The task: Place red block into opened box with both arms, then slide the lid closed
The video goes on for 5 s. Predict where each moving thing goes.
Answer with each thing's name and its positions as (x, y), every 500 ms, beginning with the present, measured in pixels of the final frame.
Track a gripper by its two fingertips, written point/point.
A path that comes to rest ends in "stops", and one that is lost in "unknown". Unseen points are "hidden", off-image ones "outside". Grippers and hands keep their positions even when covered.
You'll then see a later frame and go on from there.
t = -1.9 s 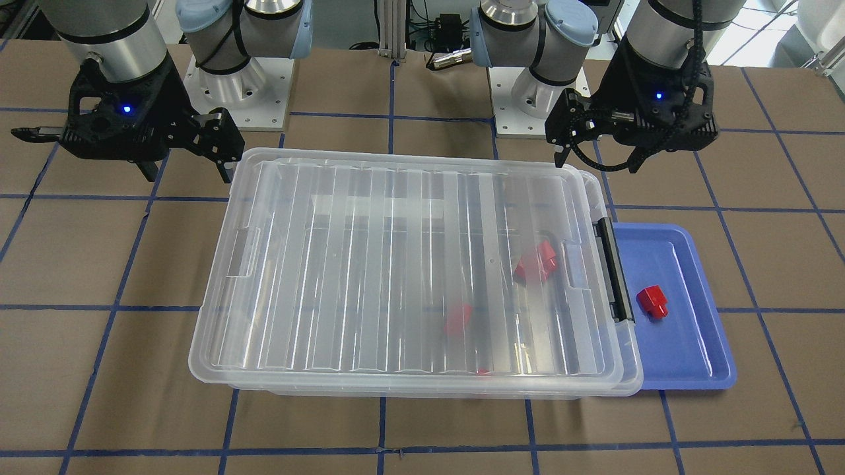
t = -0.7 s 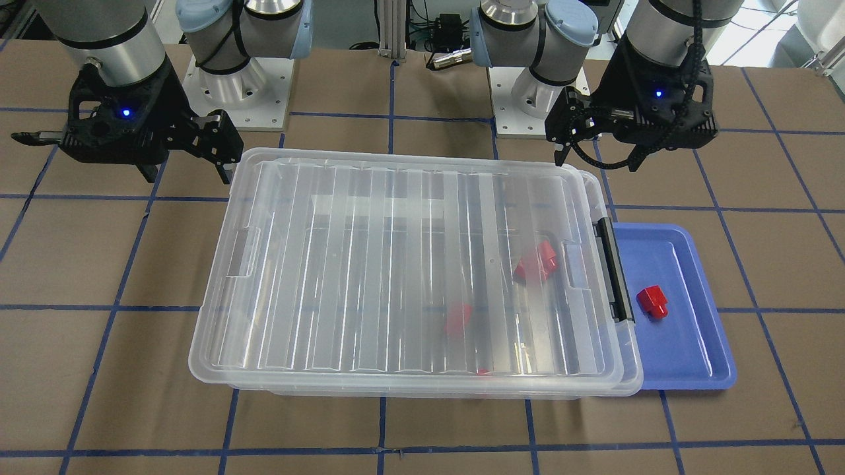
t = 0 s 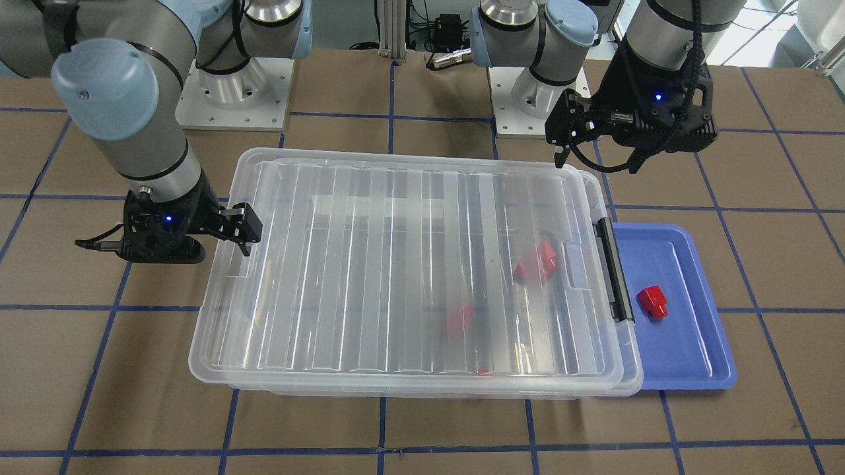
clear plastic lid: (412, 264) (407, 264) (365, 265) (335, 265) (310, 265) (294, 265) stops
red block: (652, 301) (652, 301) (652, 301) (652, 301) (652, 301) (652, 301) (652, 302) (652, 303) (648, 294) (637, 274) (626, 253)
robot's left gripper: (626, 169)/(560, 164) (648, 167)/(581, 164) (713, 208)/(661, 214) (721, 254)/(681, 260) (703, 279)/(666, 285) (683, 286)/(647, 292) (672, 293)/(636, 299) (664, 294)/(632, 300) (658, 298)/(643, 301) (697, 272)/(680, 274) (645, 243)/(625, 245)
robot's right gripper: (244, 248)/(184, 247) (232, 256)/(173, 253) (192, 260)/(131, 254) (148, 262)/(87, 251) (121, 259)/(59, 248) (113, 257)/(51, 246) (111, 253)/(49, 241) (107, 245)/(43, 233) (127, 219)/(54, 210) (201, 192)/(130, 186) (213, 189)/(144, 183)

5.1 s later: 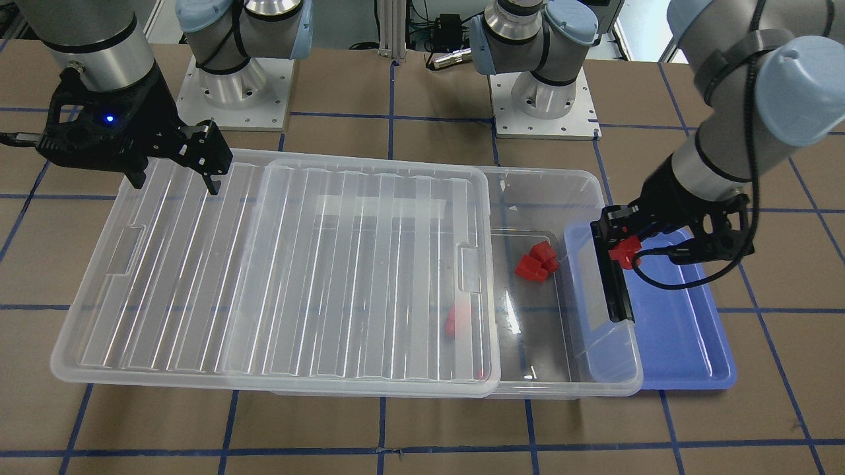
red block: (625, 249) (584, 269) (555, 292) (543, 304) (534, 311) stops
robot's left gripper: (630, 243)/(610, 245) (563, 268)/(544, 270) (547, 289)/(529, 289) (547, 298)/(530, 299) (540, 303)/(523, 303) (550, 307)/(524, 308) (581, 285)/(529, 287) (603, 240)/(546, 241) (620, 186)/(556, 186) (631, 175)/(566, 177) (627, 176)/(562, 177)

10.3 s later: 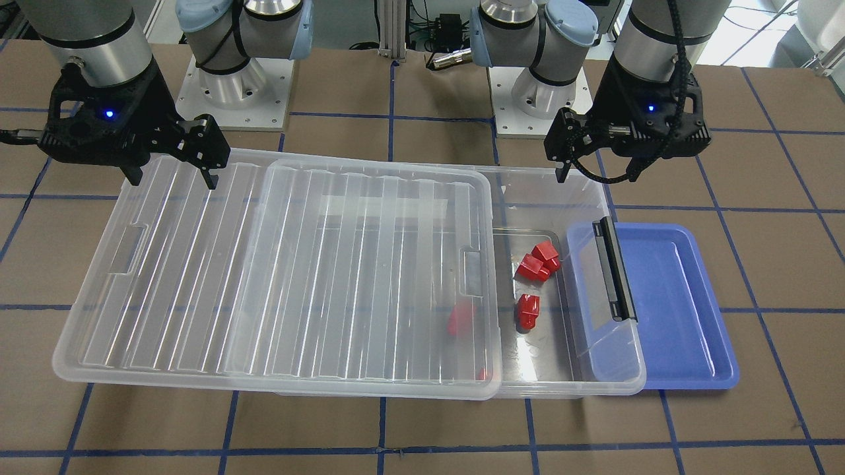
clear plastic lid: (293, 267) (293, 265) (293, 264) (293, 264) (293, 264) (302, 265) (326, 268) (350, 271) (373, 274) (395, 277) (408, 278)
robot's right gripper: (211, 184)/(142, 180) (211, 184)/(142, 180) (183, 189)/(112, 183) (69, 201)/outside (87, 215)/(26, 212) (101, 222)/(43, 219) (124, 229)/(68, 227) (170, 234)/(112, 234) (207, 236)/(149, 241) (218, 240)/(160, 246) (194, 232)/(128, 238)

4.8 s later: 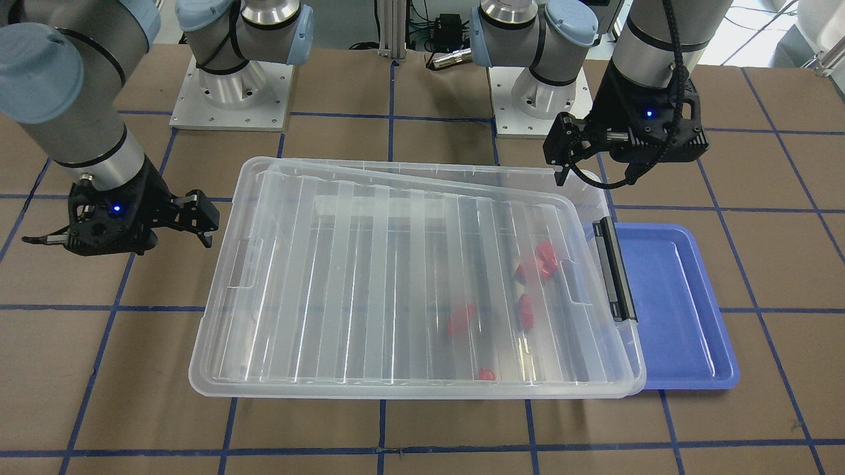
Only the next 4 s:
robot's right gripper: (208, 241)/(147, 247) (189, 195)/(117, 198) (248, 169)/(174, 174) stops

